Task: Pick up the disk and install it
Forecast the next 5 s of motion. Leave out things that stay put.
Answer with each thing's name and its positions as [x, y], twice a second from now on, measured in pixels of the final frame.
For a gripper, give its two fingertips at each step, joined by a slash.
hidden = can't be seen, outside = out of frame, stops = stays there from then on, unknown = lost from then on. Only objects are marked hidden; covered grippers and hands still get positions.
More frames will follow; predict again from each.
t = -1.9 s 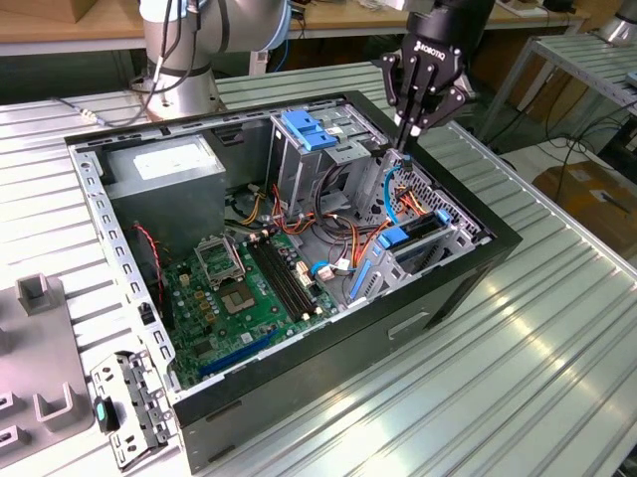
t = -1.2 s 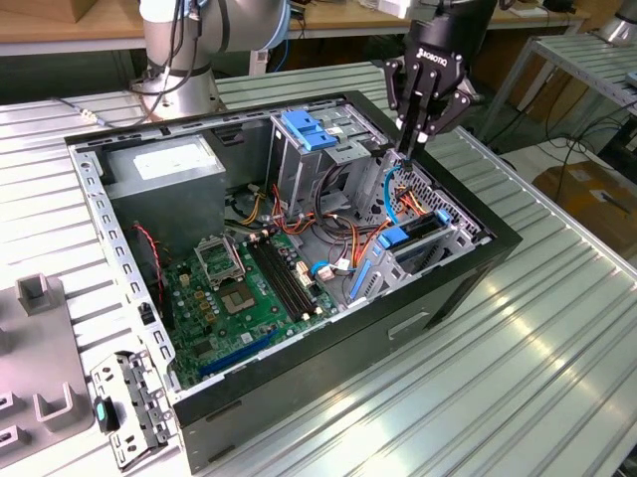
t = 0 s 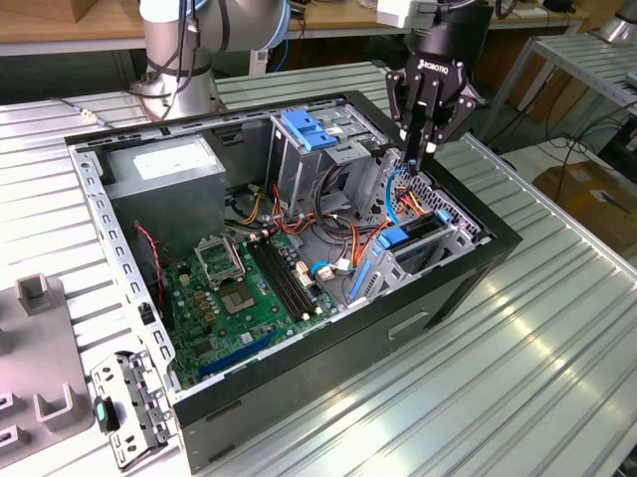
gripper: [411, 161]/[424, 168] [415, 177]/[419, 179] [412, 178]/[416, 181] [412, 178]/[415, 181] [411, 179]/[415, 181] [407, 180]/[411, 182] [406, 181]/[409, 183] [408, 187]/[411, 190] stops

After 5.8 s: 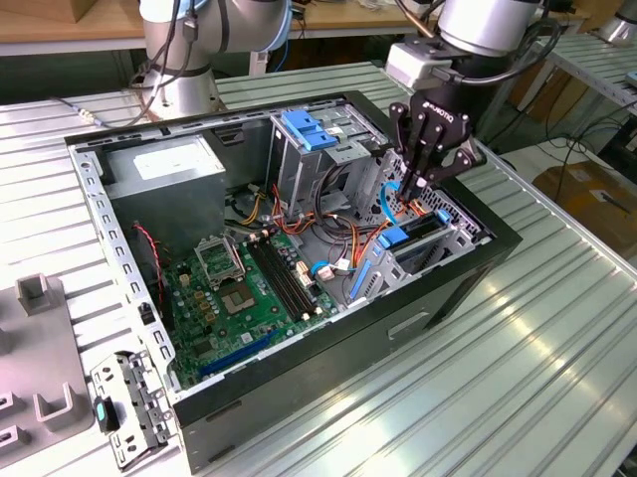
gripper: [409, 192]/[412, 195] [413, 196]/[416, 199] [416, 198]/[420, 201] [417, 200]/[421, 203] [418, 203]/[422, 206] [418, 205]/[422, 209] [423, 211]/[426, 214] stops

